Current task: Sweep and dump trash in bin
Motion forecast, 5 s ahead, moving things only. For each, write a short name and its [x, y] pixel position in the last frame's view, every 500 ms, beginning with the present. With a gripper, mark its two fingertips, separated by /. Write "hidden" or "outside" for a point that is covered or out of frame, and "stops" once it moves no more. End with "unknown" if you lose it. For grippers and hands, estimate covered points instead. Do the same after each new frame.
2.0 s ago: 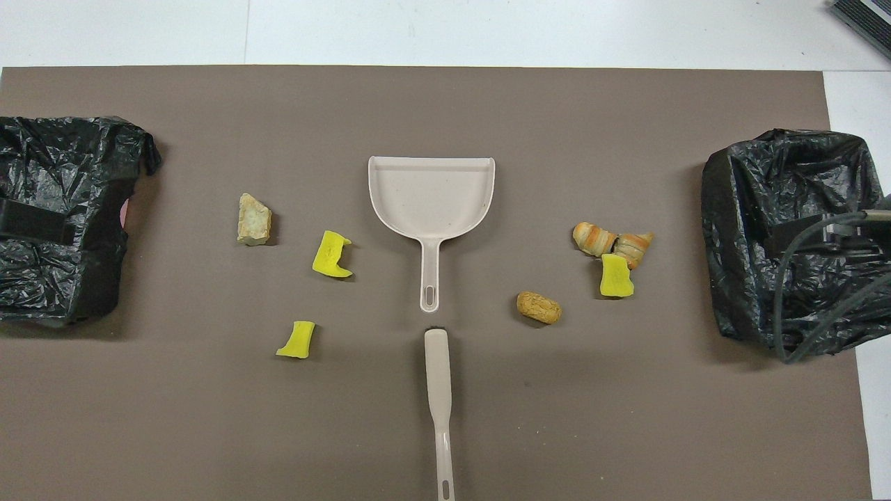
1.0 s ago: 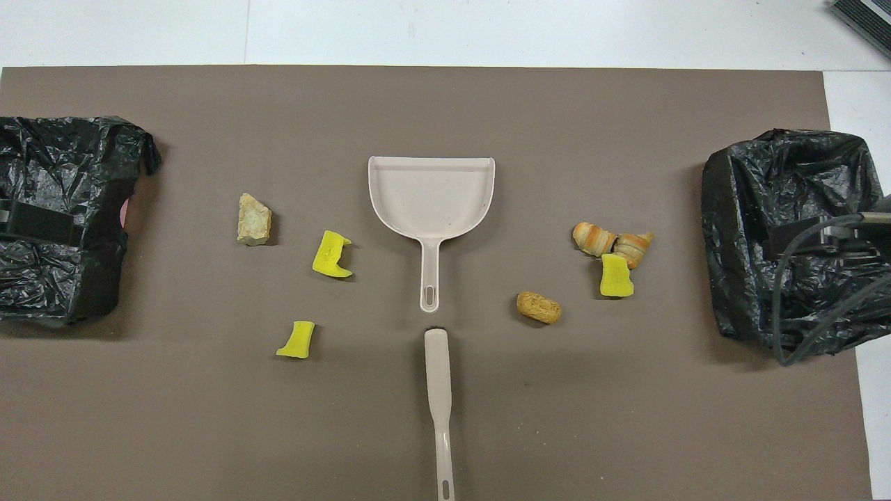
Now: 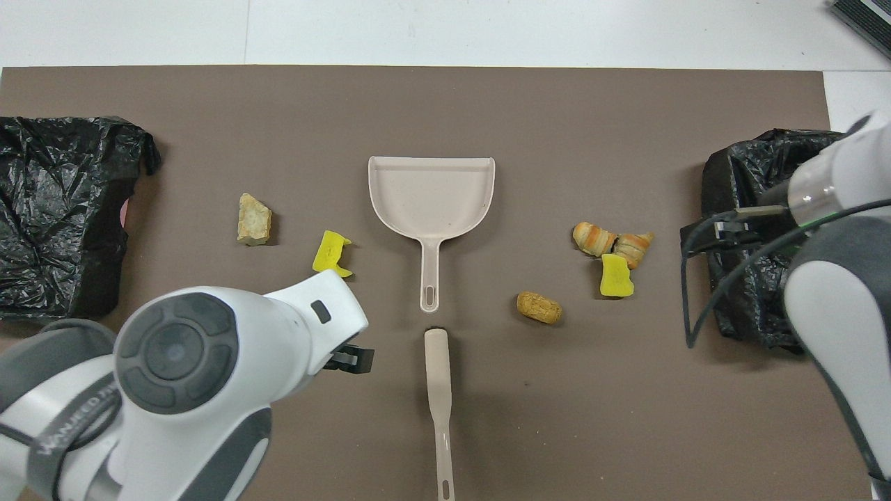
beige dustpan: [432, 212] [432, 212] [432, 212] [432, 212] [432, 212] [433, 214] [433, 207] [430, 198] [442, 230] [467, 279] [474, 294]
beige hand brush: [440, 413] [440, 413] [440, 413] [440, 413] [440, 413] [417, 410] [365, 384] [281, 325] [235, 268] [202, 242] [190, 246]
robot's left gripper: [352, 352]/[287, 339] [431, 416]/[373, 404] [474, 458]/[420, 446] [474, 469]/[422, 460] [462, 455]/[436, 451] [440, 448]/[425, 447] [368, 432]/[352, 430] [277, 355]/[260, 352] [234, 301]/[218, 298] [197, 274]/[181, 270] [184, 279]/[169, 276]
robot's right gripper: [755, 248]/[686, 249] [647, 191]/[588, 193] [565, 179]/[511, 175] [478, 214]/[426, 209] [455, 252]/[403, 247] [459, 276]/[424, 275] [460, 273]/[443, 276] [479, 255]/[463, 264] [513, 255]/[503, 270] [540, 271]/[538, 290] [550, 283]/[550, 301]

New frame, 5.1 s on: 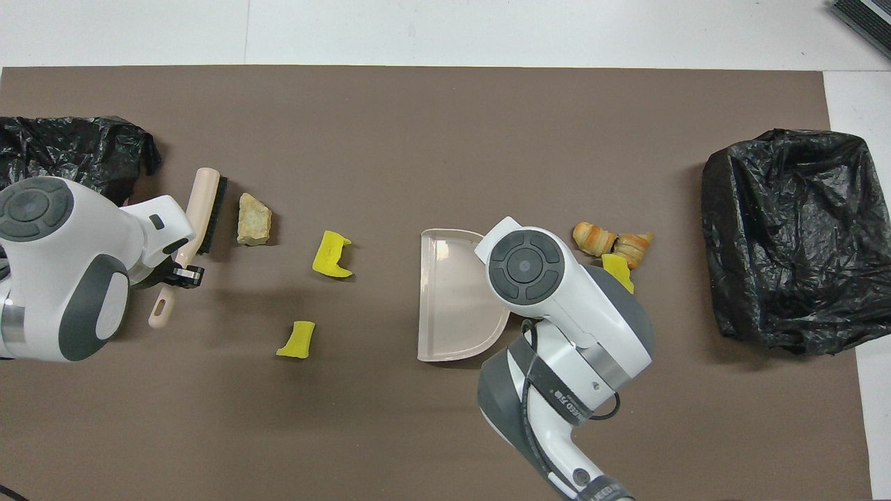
beige dustpan: [475, 295] [475, 295] [475, 295] [475, 295] [475, 295] [475, 295] [474, 296] [469, 297] [466, 298] [460, 297] [451, 295]
beige hand brush: [188, 248] [232, 261] [280, 278] [339, 308] [403, 340] [356, 346] [272, 371] [258, 393] [272, 381] [322, 357] [404, 324]
cut croissant chunk: [253, 220] [275, 227] [322, 245] [377, 272] [438, 302] [435, 301] [426, 301] [422, 302] [419, 302] [424, 300] [441, 294]
yellow sponge piece: [331, 255] [336, 257] [351, 263] [401, 288] [456, 314] [463, 311] [470, 312] [466, 313] [464, 313] [466, 306] [468, 283]
yellow sponge piece: [297, 340] [297, 340] [297, 340] hidden hidden hidden [297, 340] [297, 340] [302, 337] [349, 332] [430, 323]
robot's left gripper: [188, 280]/[172, 277] [235, 292]/[220, 288] [318, 330]/[304, 325] [393, 373]/[378, 368] [417, 368]/[402, 368] [361, 385]/[344, 386] [276, 403]/[259, 409] [277, 425]/[261, 434] [330, 379]/[317, 387] [402, 356]/[389, 362] [444, 339]/[430, 344]
robot's right gripper: [550, 283]/[550, 301] [551, 280]/[551, 298] [551, 280]/[552, 299] [551, 280]/[552, 299] [552, 281]/[552, 299] [552, 281]/[552, 299] [550, 282]/[551, 300] [545, 283]/[546, 300] [541, 282]/[542, 299] [534, 280]/[535, 297] [528, 281]/[529, 299]

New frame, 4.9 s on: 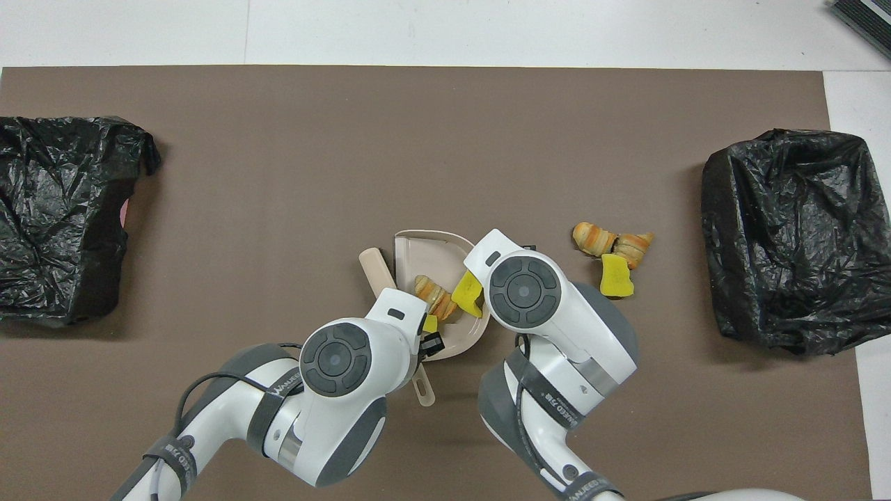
beige dustpan: [451, 295] [452, 294] [460, 286] [488, 270] [548, 246] [581, 233] [697, 231] [792, 219] [868, 213] [887, 218] [863, 218]
beige hand brush: [398, 327] [416, 321] [389, 352] [389, 399] [409, 433] [416, 442] stops
cut croissant chunk: [434, 296] [461, 286] [467, 280] [496, 265] [561, 241] [596, 229] [711, 228] [808, 214] [851, 216] [832, 228] hidden
yellow sponge piece: [469, 294] [467, 254] [473, 249] [503, 230] [567, 200] [603, 186] [720, 183] [816, 166] [810, 172] [800, 197] [799, 204]
yellow sponge piece: [423, 327] [447, 311] [449, 306] [476, 293] [540, 271] [574, 260] [693, 260] [789, 249] [837, 247] [823, 255] hidden
robot's left gripper: [437, 343]/[423, 349] [428, 364]/[413, 368] [397, 388]/[382, 392] [407, 441]/[391, 443] [424, 480]/[409, 481] [431, 489]/[416, 491] [430, 491]/[415, 492] [430, 489]/[414, 491] [434, 485]/[404, 488] [431, 451]/[387, 455] [403, 356]/[345, 355]
robot's right gripper: [528, 281]/[529, 299] [528, 281]/[529, 298] [532, 276]/[532, 294] [572, 253]/[572, 271] [649, 224]/[652, 244] [711, 210]/[713, 231] [810, 212]/[814, 233] outside outside outside outside

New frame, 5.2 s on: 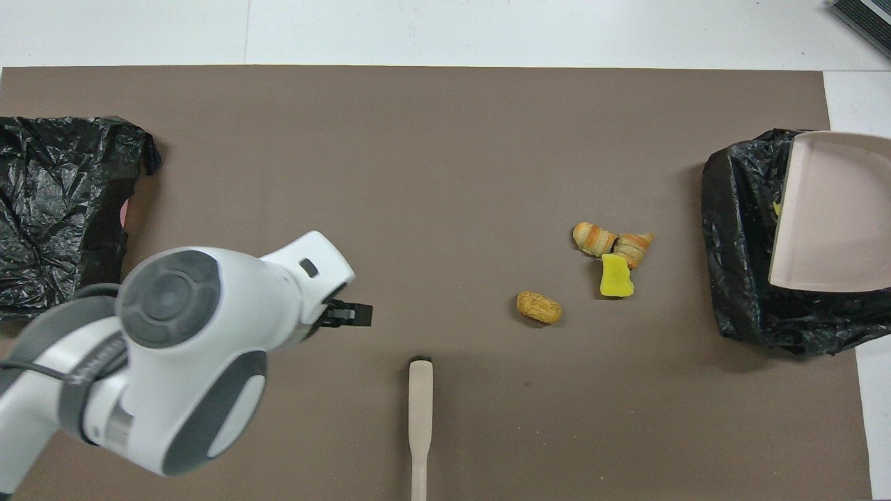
beige dustpan: [851, 216] [783, 218] [712, 192] [609, 179] [545, 178] [489, 180] [459, 181] stops
robot's left gripper: [358, 315]/[297, 311] [228, 246]/[154, 238] [142, 223]/[60, 212] [109, 216]/[27, 207] [110, 233]/[30, 223] [107, 235]/[27, 225] [89, 227]/[7, 219] stops
robot's right gripper: outside outside [796, 256]/[778, 268] [654, 257]/[634, 262] [525, 248]/[507, 249] [470, 246]/[451, 245] [478, 245]/[427, 246] [508, 236]/[450, 234] [516, 242]/[457, 240] [490, 345]/[431, 347] [468, 443]/[410, 444]

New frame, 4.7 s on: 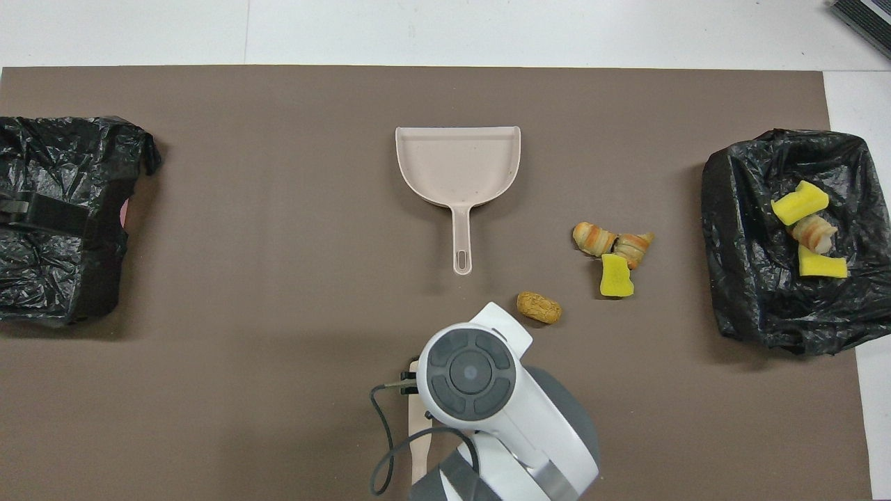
beige hand brush: [420, 441] [420, 441] [420, 441] [425, 444] [438, 442] [490, 411] [523, 382] [626, 307] [679, 278] [700, 280] [678, 294]
robot's left gripper: [88, 227]/[6, 219] [88, 227]/[6, 219] [89, 227]/[7, 219] [93, 227]/[12, 217] [156, 188]/[79, 177] [259, 162]/[193, 154] [377, 173]/[320, 171] [453, 201]/[398, 200] [487, 220]/[435, 219] [488, 225]/[438, 224] [481, 232]/[449, 231]
robot's right gripper: [485, 381]/[426, 383] [458, 466]/[401, 467] [455, 486]/[406, 487] [441, 484]/[418, 484] [440, 484]/[425, 483] [503, 447]/[486, 445] [584, 374]/[567, 374] [665, 315]/[649, 318] [713, 300]/[698, 305] [713, 311]/[699, 317] [696, 319]/[682, 324]

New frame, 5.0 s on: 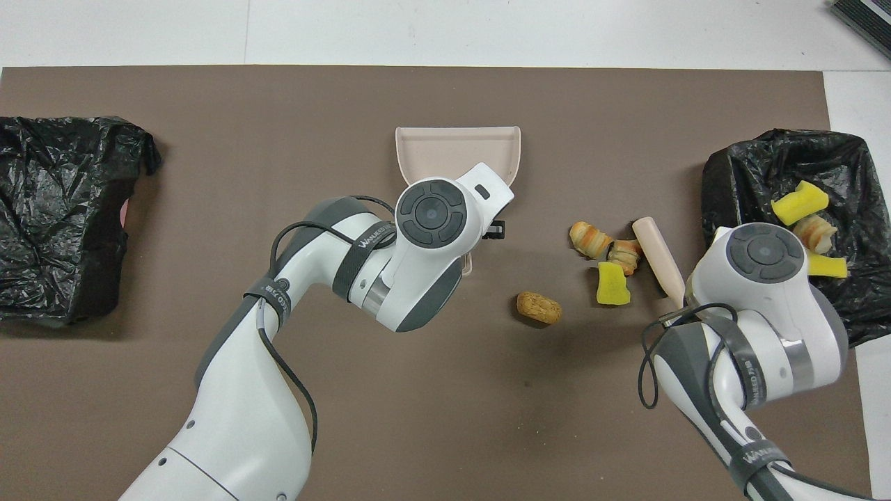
beige dustpan: [459, 181] [450, 174] [409, 197] [391, 253] [403, 274] [413, 291] [418, 298] stops
beige hand brush: [677, 295] [650, 299] [613, 306] [621, 306] [617, 319] [606, 329] [594, 331] stops
yellow sponge piece: [613, 284] [604, 299] [576, 308] [574, 309] [574, 309] [565, 310] [553, 310] stops
striped croissant piece: [590, 241] [574, 234] [558, 233] stops
striped croissant piece: [625, 256] [605, 264] [568, 271] [565, 271] [565, 271] [560, 272] [551, 273] stops
small brown bread roll: [539, 308] [539, 308] [530, 309] [529, 309] [529, 309] [521, 310] [508, 310] stops
robot's left gripper: [479, 233]/[450, 232] [454, 234]/[437, 232] [378, 259]/[362, 248] [330, 295]/[321, 279] [342, 316]/[336, 299] [351, 324]/[345, 307] [351, 333]/[346, 315] stops
robot's right gripper: [695, 319]/[681, 324] [666, 324]/[652, 328] [628, 332]/[615, 336] [648, 334]/[633, 338] [641, 354]/[627, 357] [609, 361]/[594, 364] stops

